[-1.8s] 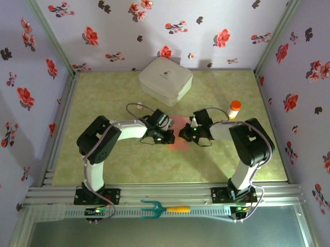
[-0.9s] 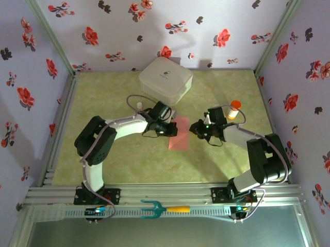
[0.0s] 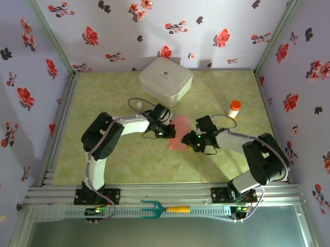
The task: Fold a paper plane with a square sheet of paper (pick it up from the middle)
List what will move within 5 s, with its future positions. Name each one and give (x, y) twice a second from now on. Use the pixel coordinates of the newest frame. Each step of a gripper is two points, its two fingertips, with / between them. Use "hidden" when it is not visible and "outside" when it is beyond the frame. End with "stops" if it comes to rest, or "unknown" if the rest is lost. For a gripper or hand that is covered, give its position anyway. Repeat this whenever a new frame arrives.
pink sheet of paper: (179, 133) (179, 132) (179, 133) (179, 133) (180, 132) (190, 126) (195, 128) (184, 132) (177, 135) stops
robot's left gripper: (174, 137)/(175, 137) (175, 137)/(175, 137) (175, 137)/(175, 137) (175, 138)/(175, 138) (171, 135)/(175, 135) (148, 120)/(162, 122) (130, 120)/(147, 120) (120, 123)/(137, 120) (123, 120)/(137, 117) (156, 125)/(164, 124) (164, 130)/(172, 129)
robot's right gripper: (183, 143)/(188, 147) (179, 136)/(186, 141) (182, 130)/(186, 134) (184, 130)/(186, 131) (186, 130)/(186, 130) (193, 119)/(193, 119) (195, 122)/(195, 122) (175, 129)/(176, 128) (171, 130)/(179, 130) (187, 131)/(188, 132) (183, 136)/(184, 137)

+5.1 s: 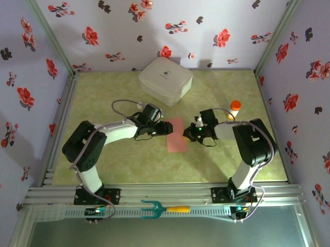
robot's left gripper: (163, 132)/(171, 130) (163, 133)/(169, 131) (165, 135)/(170, 133) (166, 135)/(170, 133) (167, 135)/(168, 134) (165, 130)/(165, 129) stops
robot's right gripper: (183, 136)/(183, 137) (183, 136)/(183, 136) (183, 135)/(183, 136) (183, 135)/(183, 136) (183, 135)/(183, 136) (181, 128)/(187, 130) (166, 149)/(173, 142) (167, 151)/(172, 142) (167, 146)/(171, 140) (169, 144)/(171, 141) (169, 143)/(170, 142)

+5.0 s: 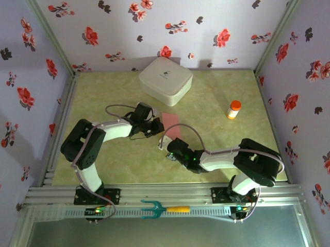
pink sheet of paper: (172, 130) (169, 131) (168, 134) (168, 135) stops
robot's left gripper: (164, 130)/(164, 130) (155, 124)/(161, 122) (152, 122)/(157, 120) (165, 121)/(167, 120) (165, 131)/(166, 131) stops
robot's right gripper: (169, 143)/(170, 142) (169, 142)/(170, 142) (165, 144)/(166, 144) (166, 149)/(166, 148) (167, 148)/(167, 148) (169, 147)/(169, 147) (171, 144)/(171, 144) (173, 144)/(173, 144) stops

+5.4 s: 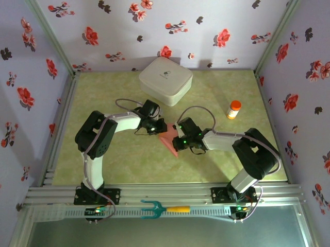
robot's left gripper: (165, 132)/(167, 131) (165, 132)/(167, 131) (165, 132)/(167, 131) (162, 122)/(165, 121) (165, 128)/(166, 128) (168, 133)/(169, 133) (168, 135)/(169, 135) (166, 139)/(166, 139) stops
robot's right gripper: (175, 144)/(175, 144) (175, 144)/(175, 144) (175, 144)/(175, 144) (174, 143)/(174, 142) (173, 140)/(174, 140) (173, 140)/(174, 140) (173, 140)/(174, 140) (173, 140)/(174, 140) (173, 137)/(178, 137) (169, 139)/(169, 139) (167, 145)/(167, 145)

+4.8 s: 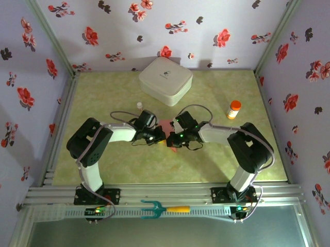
robot's left gripper: (166, 139)/(166, 139) (166, 139)/(166, 139) (166, 139)/(166, 139) (166, 139)/(166, 139) (166, 139)/(166, 139) (166, 139)/(166, 139) (168, 133)/(168, 133) (163, 138)/(163, 138) (157, 135)/(157, 134) (164, 131)/(164, 131) (163, 135)/(163, 135)
robot's right gripper: (167, 145)/(168, 145) (168, 147)/(169, 147) (170, 149)/(171, 149) (176, 154)/(176, 154) (171, 138)/(171, 138) (172, 144)/(172, 144) stops

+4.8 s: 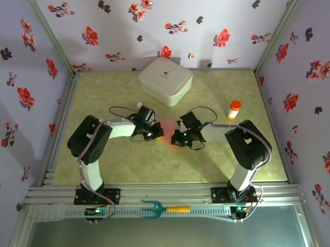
robot's left gripper: (163, 136)/(163, 135) (163, 135)/(163, 135) (163, 136)/(163, 135) (163, 136)/(163, 135) (164, 136)/(164, 136) (163, 133)/(165, 132) (156, 131)/(160, 129) (155, 130)/(161, 127) (155, 132)/(162, 128) (158, 133)/(163, 130) (160, 132)/(164, 129)
robot's right gripper: (172, 143)/(172, 143) (165, 140)/(165, 140) (167, 144)/(167, 144) (174, 149)/(175, 150) (182, 140)/(185, 142) (178, 138)/(183, 140) (179, 138)/(181, 139) (179, 136)/(180, 137) (180, 136)/(180, 136) stops

